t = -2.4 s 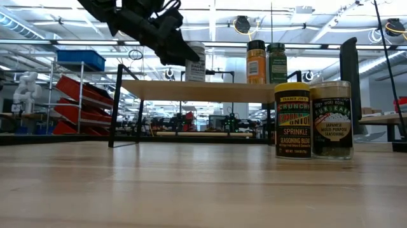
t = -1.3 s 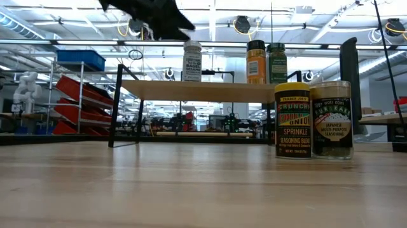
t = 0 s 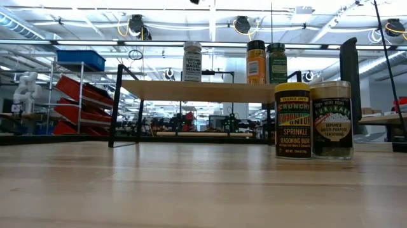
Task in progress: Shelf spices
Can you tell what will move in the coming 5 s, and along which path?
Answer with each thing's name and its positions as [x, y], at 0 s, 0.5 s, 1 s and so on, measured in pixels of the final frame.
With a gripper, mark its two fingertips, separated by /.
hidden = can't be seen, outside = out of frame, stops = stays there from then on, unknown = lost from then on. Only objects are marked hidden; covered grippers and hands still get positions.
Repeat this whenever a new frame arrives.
yellow-lidded onion seasoning jar: [293, 120] [293, 120] [293, 120] [293, 120] [293, 120] [278, 97] [252, 59] [242, 47] [236, 41] stops
robot's left gripper: outside [239, 7]/outside outside outside outside outside [200, 33]/[209, 9] [211, 29]/outside [229, 44]/[244, 16] [232, 51]/[248, 25] [237, 46]/[250, 24]
robot's right gripper: outside outside/[308, 9] [297, 66]/[284, 74] [292, 88]/[280, 94] [298, 93]/[287, 102] [294, 91]/[283, 100] [262, 35]/[253, 53] [253, 15]/[243, 34] [247, 9]/[237, 29] stops

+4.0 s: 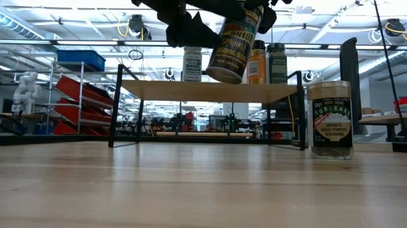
yellow-lidded onion seasoning jar: [236, 41] [234, 41] [233, 41] [232, 41] [233, 41] [233, 41] [232, 41] [232, 42] [231, 38] [230, 31] [215, 3]
robot's left gripper: [229, 44]/[244, 16] [232, 51]/[248, 25] [237, 46]/[250, 24] [239, 44]/[248, 26] [239, 44]/[248, 26] [239, 44]/[248, 27] [238, 45]/[248, 28] [238, 45]/[247, 30] [238, 45]/[247, 30] [238, 40]/[246, 24] outside
robot's right gripper: [247, 9]/[237, 29] [246, 8]/[236, 28] [246, 7]/[236, 28] [246, 8]/[236, 28] [246, 7]/[236, 28] [246, 8]/[236, 28] [245, 8]/[236, 28] [244, 11]/[235, 30] [242, 12]/[233, 32] outside/[234, 18] outside

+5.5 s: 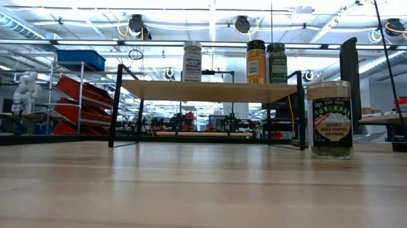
white bagel seasoning jar: [192, 63] [192, 63] [192, 63] [196, 63] [196, 63] [196, 63] [198, 63] stops
yellow-lidded onion seasoning jar: hidden [174, 13] [176, 27] [177, 42] [177, 43] [177, 52] [177, 58] [177, 62] stops
glass furikake seasoning jar: [331, 120] [331, 120] [331, 120] [331, 120] [331, 120] [331, 120] [331, 120] [331, 120] [331, 120] [331, 120] [340, 123]
robot's left gripper: outside [175, 7]/[180, 2] [180, 26]/[184, 21] [182, 41]/[186, 36] [181, 43]/[185, 37] [180, 52]/[184, 46] [181, 54]/[184, 48] [182, 62]/[186, 56] [180, 55]/[185, 47] [164, 29]/[171, 18] [160, 8]/outside
robot's right gripper: outside outside outside outside outside outside outside outside outside [338, 18]/[310, 37] [349, 83]/[315, 91]

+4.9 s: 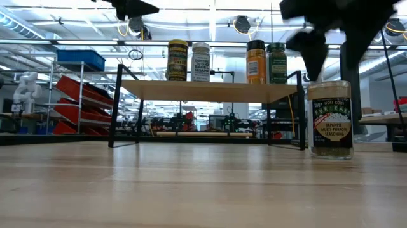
glass furikake seasoning jar: [331, 120] [375, 136] [383, 140] [380, 140] [373, 139] [366, 137] [323, 101] [271, 57] [218, 13] [205, 1] [202, 0]
robot's left gripper: [160, 10]/outside [160, 6]/outside [161, 7]/outside outside outside outside outside outside [178, 6]/outside outside [204, 8]/outside
robot's right gripper: [348, 68]/[313, 80] [348, 83]/[316, 95] [363, 76]/[344, 92] [355, 83]/[377, 95] [354, 152]/[384, 146] [346, 164]/[365, 157] [279, 118]/[296, 123] [198, 6]/[209, 31] outside/[196, 4] outside outside

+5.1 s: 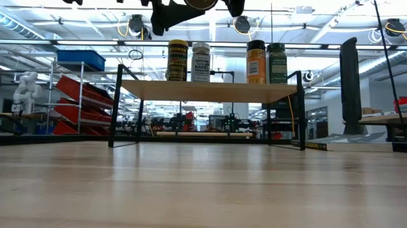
glass furikake seasoning jar: [202, 0] [202, 0] hidden hidden hidden hidden hidden hidden [151, 18] [151, 35] [151, 45]
robot's left gripper: [206, 10]/outside [208, 6]/outside outside outside outside outside outside outside [150, 35]/[155, 26] [152, 49]/[158, 38] [153, 56]/[159, 47]

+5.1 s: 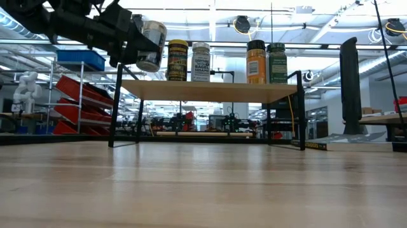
glass furikake seasoning jar: [151, 46] [156, 52] [159, 56] [157, 57] [156, 59] stops
robot's left gripper: [153, 58]/[160, 48] [162, 68]/[168, 59] [162, 69]/[168, 60] [161, 70]/[168, 60] [161, 63]/[169, 51] [154, 36]/[160, 20] [132, 7]/outside outside outside outside [90, 6]/[89, 6]
robot's right gripper: outside outside outside outside outside outside outside outside outside [318, 3]/[318, 3] [321, 31]/[321, 31]

